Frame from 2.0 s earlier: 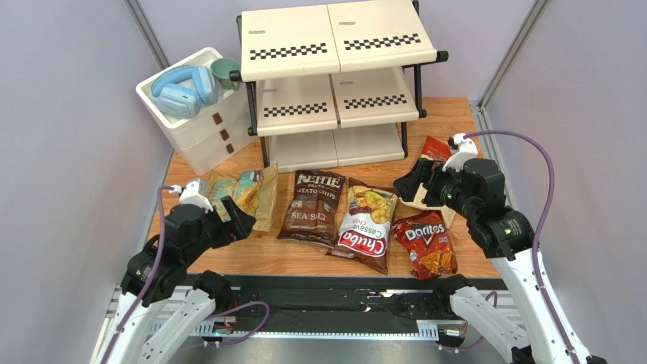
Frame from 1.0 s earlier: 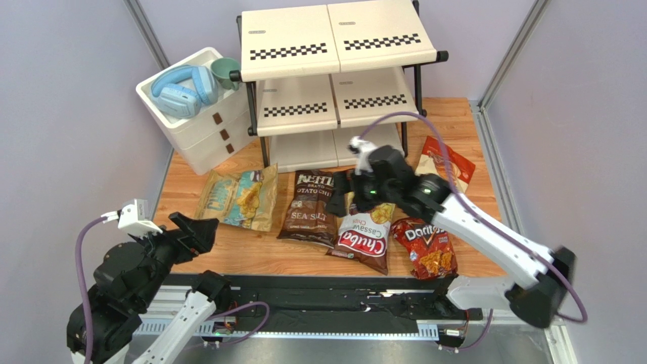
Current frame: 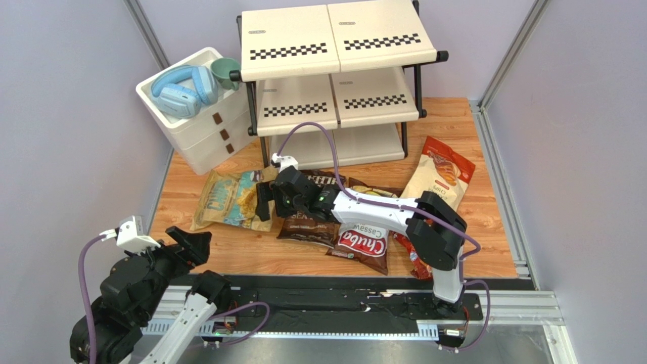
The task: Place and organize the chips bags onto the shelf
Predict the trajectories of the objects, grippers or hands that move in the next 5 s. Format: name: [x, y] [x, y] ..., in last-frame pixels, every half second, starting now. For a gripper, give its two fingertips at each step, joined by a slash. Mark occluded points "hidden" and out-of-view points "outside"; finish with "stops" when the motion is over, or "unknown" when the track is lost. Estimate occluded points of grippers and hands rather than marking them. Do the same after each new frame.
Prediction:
tan and teal chips bag: [238, 199] [238, 199] [238, 199] [241, 201] [254, 203] [269, 189] [277, 203] [276, 207] [275, 210] [275, 215] [276, 218]
robot's left gripper: [183, 243]/[209, 232] [184, 243]/[209, 233] [187, 243]/[212, 233] [190, 240]/[214, 231] [210, 239]/[235, 228] [236, 242]/[256, 228] [254, 238]/[269, 224] [257, 238]/[273, 224] [260, 238]/[275, 224] [263, 230]/[267, 226] [268, 227]/[268, 227]
robot's right gripper: [257, 211]/[284, 204] [254, 197]/[280, 192] [255, 198]/[281, 194] [263, 203]/[267, 203] [276, 207]/[276, 207] [271, 184]/[271, 184] [288, 205]/[288, 205] [284, 210]/[284, 210] [283, 214]/[283, 214] [286, 219]/[286, 219] [283, 230]/[291, 230]

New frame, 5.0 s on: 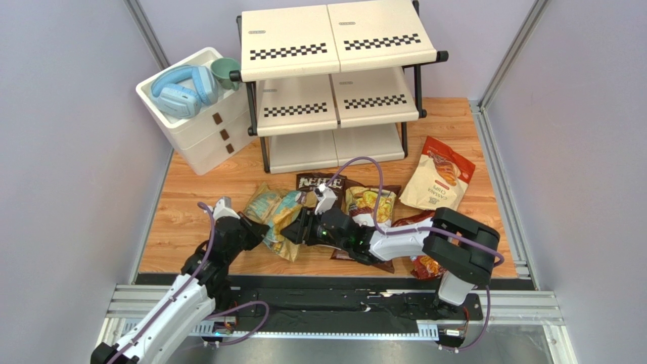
tan and teal chips bag: [276, 218] [275, 215] [277, 211] [286, 184] [330, 114] [358, 22] [359, 18] [369, 24] [376, 15] [378, 20] [379, 22]
robot's left gripper: [268, 227]/[268, 227] [268, 227]/[268, 227] [251, 229]/[267, 222] [231, 224]/[248, 214] [225, 225]/[243, 215] [225, 225]/[244, 216] [225, 225]/[243, 215] [226, 225]/[243, 215] [227, 225]/[244, 216] [227, 224]/[245, 216] [241, 219]/[261, 212]
robot's right gripper: [281, 231]/[292, 230] [276, 228]/[281, 227] [282, 223]/[282, 223] [287, 192]/[287, 192] [321, 121]/[321, 121] [376, 3]/[376, 3] [364, 31]/[364, 31] [376, 40]/[376, 40] [372, 25]/[373, 25] [356, 33]/[380, 39] [386, 107]/[411, 114]

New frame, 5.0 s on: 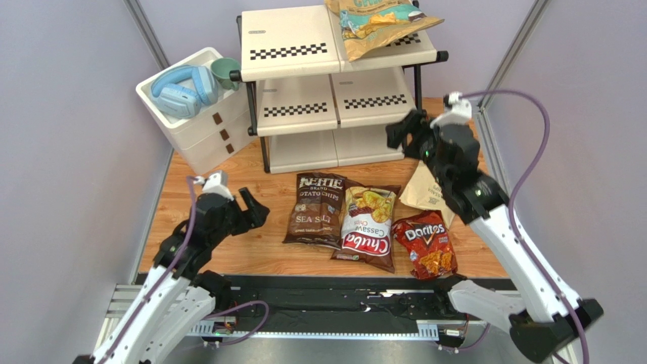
brown Kettle sea salt chips bag: [317, 209] [317, 209] [318, 209] [318, 210] [312, 213] [284, 213] [275, 221] [270, 223] [266, 227] stops
robot's left gripper: [247, 217]/[268, 210] [276, 216]/[296, 211] [295, 210]/[309, 205] [308, 220]/[313, 218] [305, 215]/[305, 215] [280, 215]/[280, 215] [276, 219]/[276, 219] [273, 221]/[273, 221] stops
robot's right gripper: [387, 127]/[412, 133] [380, 185]/[404, 186] [379, 199]/[401, 199] [376, 203]/[398, 203] [368, 211]/[388, 210] [336, 234]/[354, 233] [311, 238]/[330, 244] [295, 236]/[315, 246] [283, 235]/[301, 248] [285, 233]/[298, 244] [288, 230]/[289, 231]

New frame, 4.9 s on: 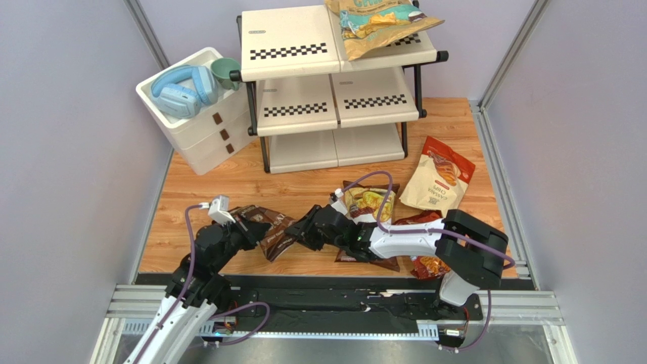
brown Kettle sea salt chips bag: [265, 231] [274, 223] [316, 194] [345, 148] [352, 120] [358, 105] [361, 107] [363, 104] [365, 98] stops
robot's left gripper: [270, 224]/[270, 224] [259, 227]/[271, 224] [249, 225]/[262, 220] stops
robot's right gripper: [286, 230]/[293, 235] [297, 228]/[297, 228] [315, 186]/[315, 186] [353, 123]/[353, 123] [358, 101]/[358, 101] [365, 87]/[365, 87] [372, 98]/[372, 98] [387, 106]/[387, 106] [381, 104]/[381, 104] [376, 110]/[376, 110] [372, 108]/[380, 109]

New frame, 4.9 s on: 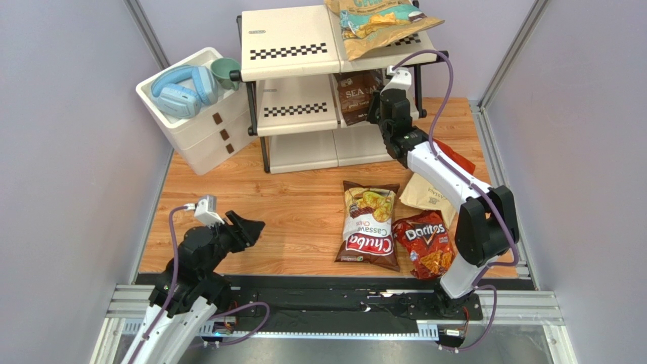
Chuba cassava chips bag: [369, 225] [369, 225] [369, 225] [369, 225] [371, 225] [371, 225] [364, 225] [342, 218] [327, 215] [323, 216] [322, 217]
robot's left gripper: [252, 226]/[263, 222] [258, 228]/[271, 225] [288, 221]/[300, 220] [326, 226]/[338, 225] [346, 229]/[357, 229] [358, 235]/[363, 233] [351, 238]/[351, 238] [331, 226]/[331, 226] [313, 225]/[313, 225] stops
robot's right gripper: [375, 103]/[375, 103] [373, 115]/[394, 118] [398, 151]/[417, 155] [390, 195]/[405, 196] [381, 216]/[394, 217] [374, 222]/[386, 222] [368, 217]/[381, 217] [372, 218]/[387, 218] [361, 231]/[376, 235] [350, 238]/[364, 245] [344, 233]/[358, 242]

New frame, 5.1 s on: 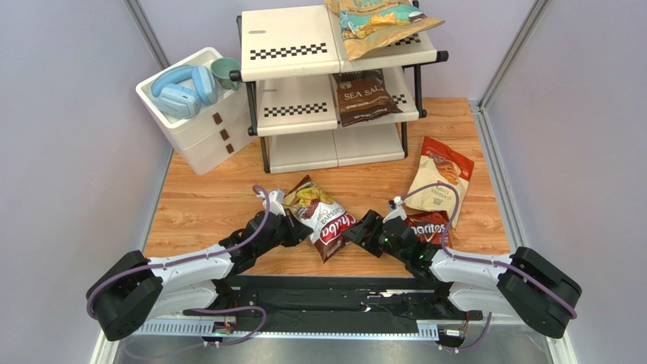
Chuba cassava chips bag: [321, 217] [318, 218] [314, 217] [313, 219] [317, 211] [348, 184] [361, 167] [374, 176] [374, 216] [359, 226] [349, 233]
robot's left gripper: [312, 230]/[312, 230] [312, 232]/[312, 232] [309, 234]/[309, 234] [285, 231]/[293, 230] [276, 236]/[285, 234] [269, 237]/[278, 235] [267, 238]/[276, 236] [272, 238]/[283, 236] [296, 232]/[307, 231] [304, 230]/[315, 230] [323, 256]/[333, 258]
robot's right gripper: [341, 232]/[355, 240] [340, 221]/[350, 228] [337, 224]/[337, 224] [340, 223]/[340, 223] [343, 200]/[343, 200] [373, 167]/[373, 167] [386, 146]/[386, 146] [395, 148]/[395, 148] [401, 188]/[401, 188] [394, 204]/[394, 204] [382, 216]/[382, 216]

